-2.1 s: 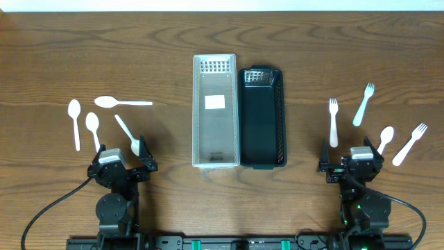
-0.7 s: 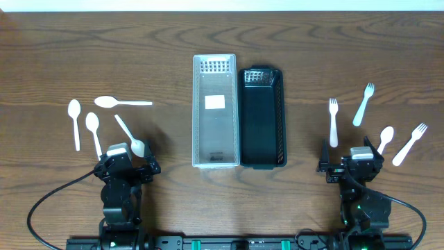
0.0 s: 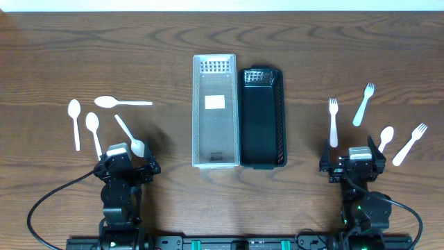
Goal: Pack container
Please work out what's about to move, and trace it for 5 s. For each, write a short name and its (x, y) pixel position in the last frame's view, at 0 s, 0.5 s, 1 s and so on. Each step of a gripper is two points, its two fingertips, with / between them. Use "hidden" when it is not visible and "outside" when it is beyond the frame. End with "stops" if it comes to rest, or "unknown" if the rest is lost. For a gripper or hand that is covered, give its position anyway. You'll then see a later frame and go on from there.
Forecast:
white plastic fork: (334, 123) (334, 123) (334, 123) (334, 123) (334, 123) (334, 123) (333, 123) (311, 124) (284, 125) (262, 126) (260, 127)
robot's left gripper: (111, 149)/(146, 142) (109, 146)/(143, 137) (102, 112)/(139, 102) (123, 109)/(157, 100) stops
robot's right gripper: (327, 140)/(367, 137) (326, 142)/(362, 145) (327, 101)/(364, 102) (322, 104)/(354, 106) (318, 104)/(348, 107) (325, 107)/(341, 108) (330, 107)/(336, 108) (332, 96)/(338, 97) (281, 67)/(288, 67) (249, 102)/(273, 99) (342, 39)/(378, 49)

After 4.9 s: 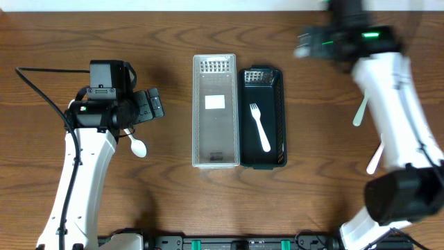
mint green plastic fork: (364, 104) (364, 104) (364, 104) (364, 104) (363, 104) (351, 103) (300, 93) (265, 113) (251, 129) stops
robot's right gripper: (308, 40)/(345, 45) (366, 78)/(395, 93) (355, 88)/(382, 101) (360, 91)/(375, 98) (362, 91)/(368, 94) (360, 93)/(366, 95) (320, 57)/(327, 58) (256, 100)/(262, 100) (277, 82)/(302, 84) (370, 97)/(394, 111) (371, 127)/(395, 144)

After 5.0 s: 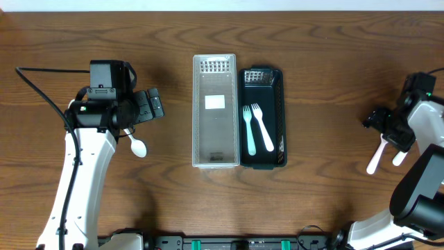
white thick-handled spoon: (380, 149) (380, 149) (373, 147) (369, 146) (325, 95) (257, 112) (255, 115) stops
robot's right gripper: (371, 127)/(395, 144) (362, 133)/(385, 149) (370, 138)/(376, 142) (371, 139)/(373, 140) (326, 90)/(327, 90) (253, 105)/(260, 104) (284, 79)/(306, 82) (408, 102)/(429, 122) (407, 119)/(425, 139) (397, 128)/(414, 145) (405, 128)/(424, 146)

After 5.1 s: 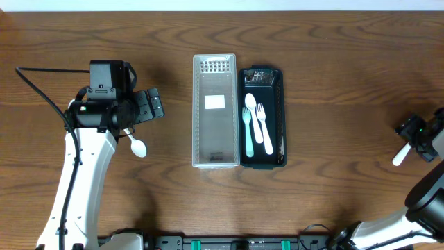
white plastic fork: (410, 144) (410, 144) (373, 123) (333, 101) (306, 96) (291, 107) (276, 118) (272, 121) stops
white thin-handled spoon: (131, 137) (131, 137) (131, 137) (131, 137) (131, 137) (131, 137) (131, 137) (131, 137) (131, 137) (131, 137) (140, 133)
robot's left gripper: (124, 110)/(158, 102) (124, 110)/(158, 102) (124, 110)/(158, 102) (124, 110)/(158, 102) (124, 110)/(158, 102) (124, 111)/(158, 102) (124, 116)/(158, 108) (108, 133)/(141, 119) (124, 138)/(152, 123) (128, 140)/(155, 124) (138, 134)/(143, 131)
robot's right gripper: (404, 129)/(422, 147) (406, 136)/(415, 144) (409, 140)/(409, 140) (373, 89)/(374, 90) (279, 97)/(280, 97) (271, 97)/(271, 97) (254, 106)/(278, 103) (318, 60)/(354, 67) (318, 83)/(350, 91) stops

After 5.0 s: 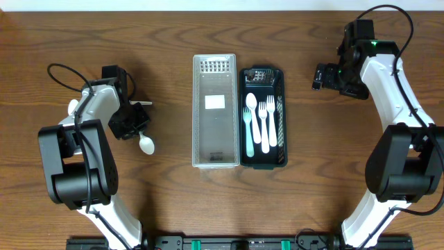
white thin-handled spoon: (140, 133) (147, 122) (171, 122) (196, 123) (220, 123) stops
robot's left gripper: (139, 133)/(142, 132) (145, 124)/(145, 124) (207, 92)/(208, 92) (199, 95)/(224, 98) (98, 88)/(115, 58) (120, 106)/(129, 77) (125, 116)/(131, 88) (118, 120)/(122, 92) (119, 122)/(124, 95) (120, 120)/(123, 102) (121, 113)/(122, 110)

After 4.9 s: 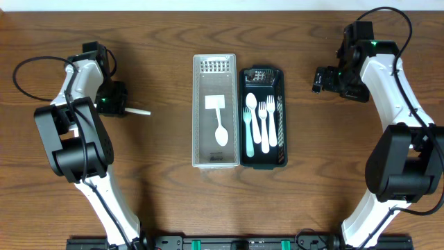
white thin-handled spoon: (121, 108) (121, 110) (134, 93) (201, 89) (214, 115) (210, 110) stops
robot's left gripper: (120, 117)/(123, 106) (122, 112)/(122, 111) (134, 94)/(134, 94) (200, 80)/(200, 80) (212, 103)/(221, 105) (142, 91)/(181, 93) (79, 123)/(112, 107) (85, 140)/(114, 123) (88, 138)/(116, 124) (89, 139)/(116, 127) (102, 133)/(103, 133)

